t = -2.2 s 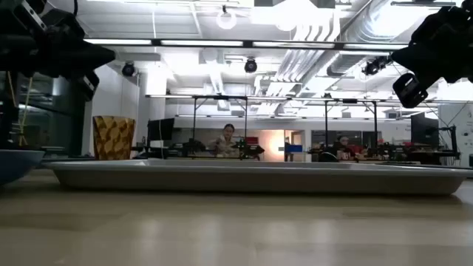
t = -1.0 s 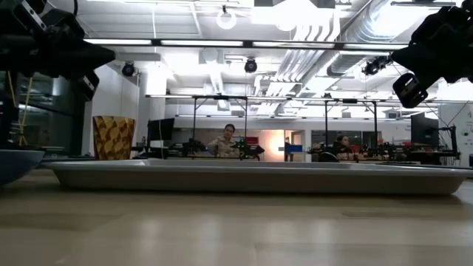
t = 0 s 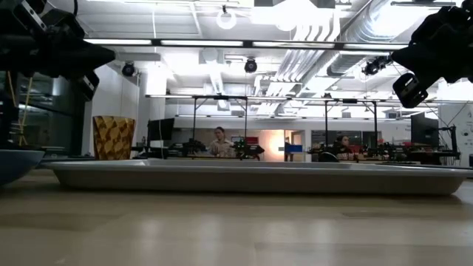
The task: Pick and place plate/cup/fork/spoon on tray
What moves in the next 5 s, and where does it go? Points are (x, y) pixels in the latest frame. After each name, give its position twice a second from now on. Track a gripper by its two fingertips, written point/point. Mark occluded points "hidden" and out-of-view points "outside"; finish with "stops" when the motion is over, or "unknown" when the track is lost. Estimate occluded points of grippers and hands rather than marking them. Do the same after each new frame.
robot's right gripper: (394, 58)/(393, 58) (393, 58)/(393, 58) (393, 58)/(393, 58) (393, 58)/(393, 59) (393, 58)/(393, 59) (393, 58)/(393, 58) (372, 27)/(372, 27) (358, 27)/(358, 27) (356, 114)/(362, 115) (360, 155)/(380, 156) (364, 169)/(376, 170)

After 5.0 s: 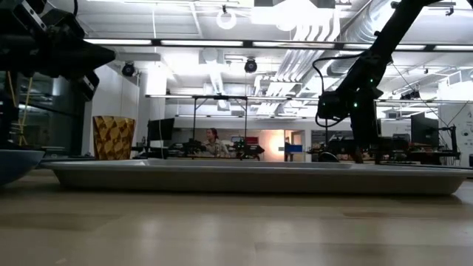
metal spoon with orange handle: hidden (349, 134) (312, 66) (273, 46) (234, 25) (234, 13) (241, 8) (226, 12) (165, 38) (148, 111) (151, 149)
robot's left gripper: (115, 57)/(115, 57) (115, 57)/(115, 57) (115, 57)/(115, 57) (115, 41)/(115, 41) (142, 26)/(140, 15) (208, 22)/(207, 6) (219, 20)/(216, 6) (211, 9)/(211, 8) (157, 24)/(157, 24) (160, 103)/(160, 103) (156, 146)/(156, 146)
robot's right gripper: (364, 169)/(376, 170) (352, 138)/(352, 138) (304, 67)/(304, 67) (255, 55)/(255, 55) (222, 20)/(222, 20) (223, 11)/(223, 11) (228, 4)/(228, 4) (228, 12)/(227, 15) (267, 34)/(269, 50) (276, 38)/(278, 53) (275, 45)/(278, 59)

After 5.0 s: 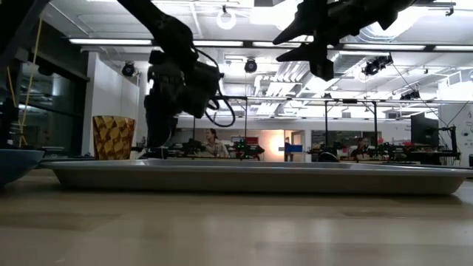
metal spoon with orange handle: (151, 149) (160, 158) (167, 161) (171, 163) (169, 163) stops
robot's left gripper: (156, 146)/(156, 146) (163, 162)/(163, 161) (164, 167)/(166, 164) (171, 143)/(173, 139) (220, 136)/(220, 136) (196, 163)/(196, 163) (186, 169)/(186, 169) (204, 108)/(204, 108) (191, 9)/(191, 9) (73, 65)/(41, 42) (53, 145)/(10, 131)
robot's right gripper: (275, 45)/(278, 59) (274, 47)/(277, 61) (274, 47)/(278, 61) (274, 49)/(277, 62) (271, 34)/(273, 48) (271, 34)/(273, 48) (270, 35)/(273, 49) (270, 36)/(273, 50) (285, 49)/(286, 63) (287, 54)/(289, 67) (286, 57)/(289, 69)

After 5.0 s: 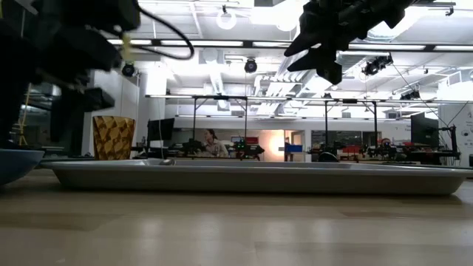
blue plate: (11, 166) (11, 166) (12, 152) (30, 66) hidden hidden (248, 58) (293, 142) (282, 155) (274, 161) (274, 161)
robot's left gripper: (54, 142)/(11, 127) (34, 179)/outside (3, 165)/(2, 164) (33, 115)/(33, 115) (68, 46)/(68, 45) outside (253, 102)/(253, 102) (223, 149)/(223, 149) (209, 157)/(211, 156) (200, 153)/(213, 149) (212, 21)/(215, 13)
robot's right gripper: (286, 56)/(289, 69) (287, 59)/(290, 71) (287, 60)/(290, 73) (287, 60)/(290, 73) (283, 51)/(286, 65) outside outside outside/(314, 7) outside/(314, 9) outside/(314, 9) (361, 91)/(365, 98)

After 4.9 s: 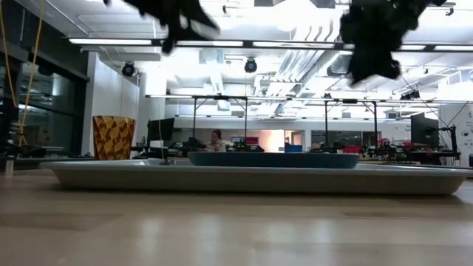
blue plate: (274, 161) (274, 161) (271, 161) (260, 161) stops
robot's left gripper: (215, 42)/(219, 32) outside outside outside outside outside outside outside outside outside outside
robot's right gripper: (347, 78)/(351, 87) (382, 152)/(383, 152) (358, 168)/(358, 168) (379, 147)/(379, 147) (410, 106)/(410, 106) outside outside outside outside outside outside

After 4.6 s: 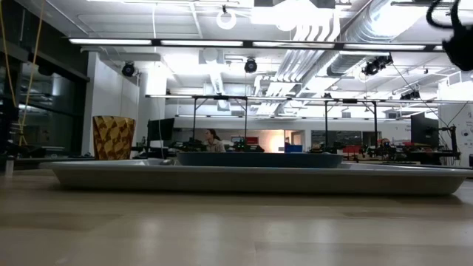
metal fork with peach handle: hidden hidden hidden hidden (372, 21) (289, 4) (280, 4) (276, 5) (250, 9) (197, 60) (150, 132)
robot's left gripper: outside outside outside outside outside (270, 15)/outside (283, 13)/outside (280, 13)/(280, 9) (247, 21)/(247, 18) (190, 55)/(191, 52) (144, 141)/(147, 138)
robot's right gripper: outside outside outside outside (338, 28)/(338, 28) outside outside outside (293, 8)/(298, 27) (299, 22)/(309, 48) (306, 37)/(318, 61)

